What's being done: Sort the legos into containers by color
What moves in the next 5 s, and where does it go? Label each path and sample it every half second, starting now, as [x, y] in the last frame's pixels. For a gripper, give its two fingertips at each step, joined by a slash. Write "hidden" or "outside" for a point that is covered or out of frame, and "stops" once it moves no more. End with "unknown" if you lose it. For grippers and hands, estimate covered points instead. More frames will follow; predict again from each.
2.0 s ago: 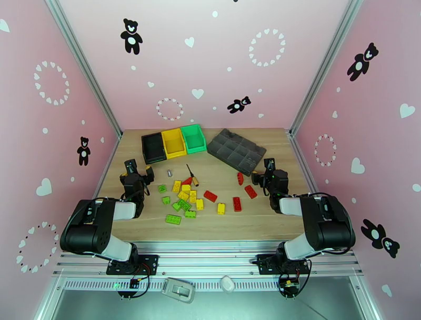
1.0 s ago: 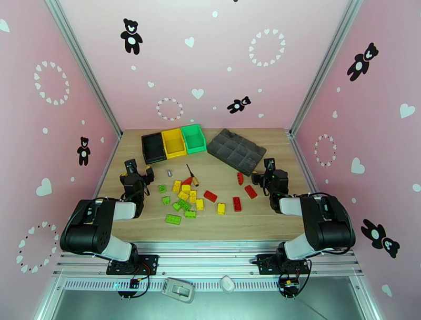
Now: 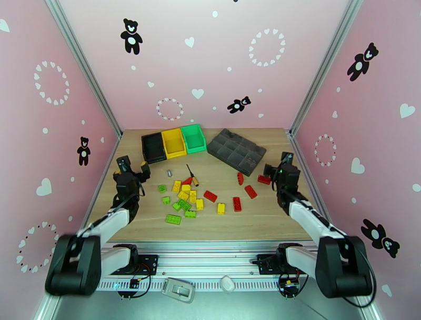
small green lego brick: [162, 188] [162, 188] [162, 188] hidden [162, 188] [162, 188] [163, 188] [153, 173] hidden hidden hidden
left gripper: [116, 172]/[144, 163] [105, 173]/[130, 162] [130, 184]/[147, 173] [146, 203]/[162, 192] [153, 195]/[167, 185] [157, 192]/[167, 186] [159, 190]/[167, 186] [149, 175]/[157, 170] [147, 171]/[158, 164] [145, 168]/[159, 159] [147, 177]/[163, 167]
right gripper: [266, 167]/[292, 172] [274, 176]/[296, 182] [259, 181]/[280, 188] [222, 190]/[241, 193] [199, 186]/[218, 188] [199, 182]/[218, 184] [201, 176]/[220, 178] [186, 168]/[204, 171] [189, 168]/[207, 171] [192, 168]/[210, 171] [193, 175]/[211, 177]

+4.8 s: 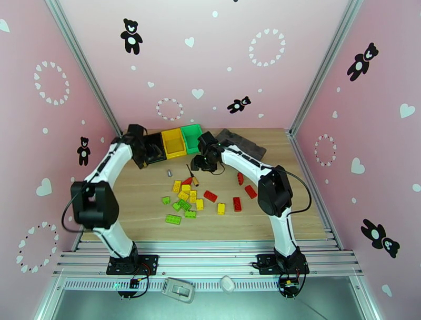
small green lego brick: [166, 200] [166, 200] [166, 200] [166, 200] [167, 190] [166, 176] [163, 163] [160, 151] [159, 146] stops
left gripper: [144, 165]/[159, 155] [152, 194]/[168, 185] [157, 206]/[171, 197] [161, 204]/[171, 198] [163, 192]/[171, 187] [159, 179]/[169, 174] [152, 170]/[164, 163] [145, 161]/[159, 152] [146, 175]/[161, 165] [151, 205]/[168, 196] [155, 223]/[175, 216]
right gripper: [193, 168]/[211, 171] [192, 185]/[210, 187] [192, 194]/[210, 194] [193, 196]/[210, 195] [187, 188]/[205, 189] [183, 179]/[200, 182] [181, 173]/[198, 176] [180, 167]/[197, 171] [182, 174]/[199, 177] [192, 188]/[210, 190] [196, 196]/[215, 197]

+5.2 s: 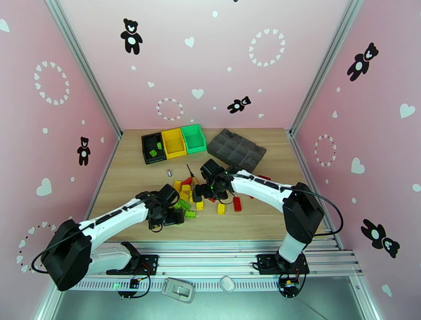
long green lego brick: hidden hidden [173, 219] [172, 219] [170, 213] [164, 186] [158, 158] [153, 146] stops
left gripper: [157, 226]/[178, 221] [160, 225]/[181, 222] [161, 223]/[182, 221] [162, 220]/[180, 219] [162, 214]/[178, 213] [157, 188]/[171, 184] [151, 162]/[164, 155] [146, 149]/[161, 138] [145, 166]/[162, 156] [159, 191]/[176, 182] [167, 200]/[185, 193]
right gripper: [196, 198]/[214, 198] [196, 197]/[214, 198] [196, 197]/[214, 198] [196, 197]/[214, 198] [195, 197]/[214, 198] [189, 185]/[206, 187] [182, 173]/[199, 176] [180, 167]/[196, 171] [187, 176]/[204, 178] [197, 193]/[214, 193] [212, 205]/[229, 205]

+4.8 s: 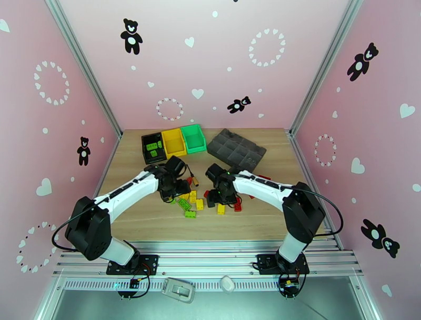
yellow lego brick: [221, 209] [221, 209] [221, 209] [205, 188] [189, 167] [182, 157] [175, 146] [170, 140] stops
yellow lego brick: [199, 204] [199, 204] [199, 204] [199, 204] [199, 204] [199, 204] [199, 204] [199, 204] [199, 204] [199, 204] [198, 195]
left gripper: [167, 200]/[185, 193] [167, 201]/[186, 194] [167, 201]/[186, 194] [167, 185]/[180, 178] [167, 169]/[173, 162] [163, 174]/[171, 165] [159, 178]/[169, 168] [157, 191]/[170, 179] [151, 209]/[165, 196] [149, 215]/[164, 200] [157, 202]/[169, 188]
right gripper: [210, 204]/[228, 203] [213, 207]/[229, 206] [216, 208]/[226, 208] [201, 187]/[210, 188] [185, 165]/[193, 168] [185, 160]/[196, 164] [186, 154]/[198, 159] [193, 165]/[209, 169] [191, 196]/[209, 196] [193, 202]/[208, 201] [193, 193]/[205, 193]

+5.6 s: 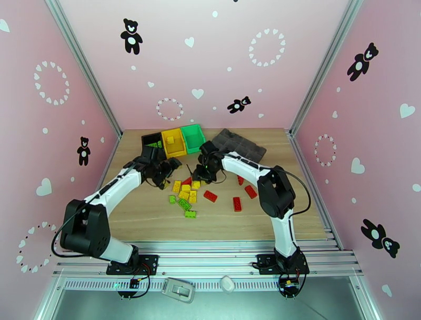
yellow lego brick: [196, 184] [182, 161] [173, 146] [171, 144] [171, 144] [171, 144] [171, 144] [171, 144] [171, 144] [171, 144] hidden
long yellow lego brick: [176, 186] [176, 186] [176, 186] [176, 186] [176, 186] [176, 186] [176, 186] [175, 184] [172, 164] [173, 141] [175, 141]
left gripper: [165, 186]/[175, 173] [163, 173]/[172, 159] [159, 168]/[167, 154] [157, 177]/[168, 165] [164, 189]/[179, 183] [167, 190]/[182, 185] [170, 188]/[182, 186] [171, 184]/[179, 182] [168, 166]/[176, 162] [169, 148]/[177, 142] [168, 164]/[181, 158]
right gripper: [192, 182]/[201, 184] [180, 157]/[189, 163] [175, 144]/[185, 153] [183, 157]/[195, 164] [195, 183]/[211, 186] [199, 189]/[216, 191] [199, 190]/[216, 192] [194, 185]/[211, 188] [189, 174]/[203, 179] [191, 167]/[205, 173] [194, 175]/[210, 179]

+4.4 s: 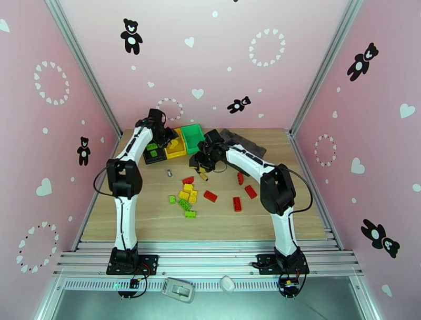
small yellow lego brick: [188, 188] [188, 188] [188, 188] [188, 188] [188, 188] [188, 189] [186, 183] [182, 168] [177, 152] [175, 146] [175, 146]
left gripper: [169, 144]/[176, 138] [168, 161]/[180, 155] [167, 178]/[184, 171] [175, 184]/[192, 181] [181, 188]/[195, 187] [183, 188]/[194, 188] [181, 182]/[191, 181] [174, 166]/[185, 161] [168, 149]/[180, 141] [166, 154]/[181, 147] [175, 175]/[191, 172]
right gripper: [191, 166]/[205, 171] [194, 173]/[209, 178] [197, 180]/[213, 185] [202, 188]/[220, 192] [206, 192]/[224, 196] [206, 192]/[224, 196] [204, 188]/[221, 192] [199, 177]/[215, 183] [195, 167]/[210, 173] [197, 170]/[213, 176] [206, 185]/[223, 189]

